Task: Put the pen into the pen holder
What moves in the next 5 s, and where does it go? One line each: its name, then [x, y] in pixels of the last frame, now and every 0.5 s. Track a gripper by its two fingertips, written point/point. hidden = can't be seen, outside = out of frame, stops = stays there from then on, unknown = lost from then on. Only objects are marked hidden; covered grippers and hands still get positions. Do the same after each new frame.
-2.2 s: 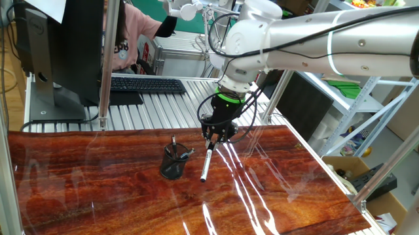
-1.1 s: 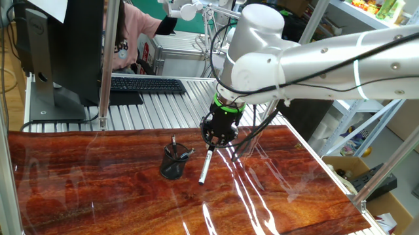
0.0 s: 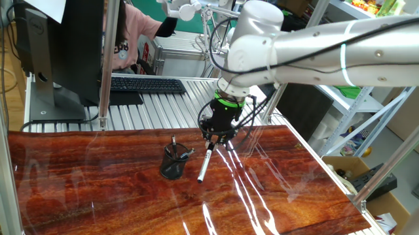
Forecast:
white marker pen with black cap: [206, 163] [205, 162] [205, 161] [206, 162] [205, 161] [205, 160] [206, 158] [210, 154] [213, 151] stops
gripper: [207, 149]/[211, 150] [207, 150]/[211, 151] [207, 149]/[210, 150] [207, 149]/[211, 151] [208, 150]/[211, 151] [207, 149]/[211, 150] [208, 146]/[211, 148] [211, 141]/[215, 142] [215, 135]/[219, 136] stops

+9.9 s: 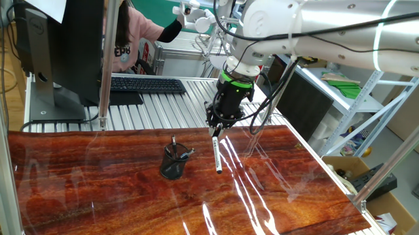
white marker pen with black cap: [217, 150] [217, 151] [211, 147] [206, 144] [200, 140] [196, 140] [193, 139] [188, 140] [184, 140] [182, 140] [180, 140]
gripper: [210, 137]/[214, 137] [210, 136]/[214, 137] [205, 135]/[209, 135] [199, 131]/[203, 132] [196, 126]/[200, 127] [192, 125]/[196, 125] [188, 126]/[192, 126] [183, 128]/[187, 128] [180, 127]/[184, 128] stops

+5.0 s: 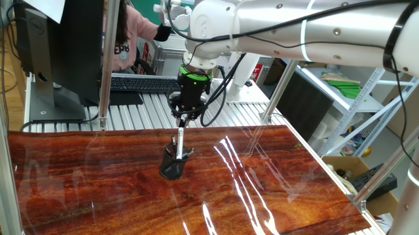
white marker pen with black cap: [180, 140] [180, 140] [179, 140] [179, 140] [179, 140] [179, 140] [179, 139] [182, 134] [186, 127] [190, 126] [191, 126]
gripper: [178, 127]/[182, 128] [178, 127]/[181, 128] [177, 127]/[181, 128] [178, 127]/[182, 128] [178, 127]/[182, 128] [178, 127]/[181, 128] [179, 126]/[183, 127] [185, 122]/[188, 123] [186, 114]/[190, 115] [191, 113]/[194, 114] [189, 111]/[193, 112]

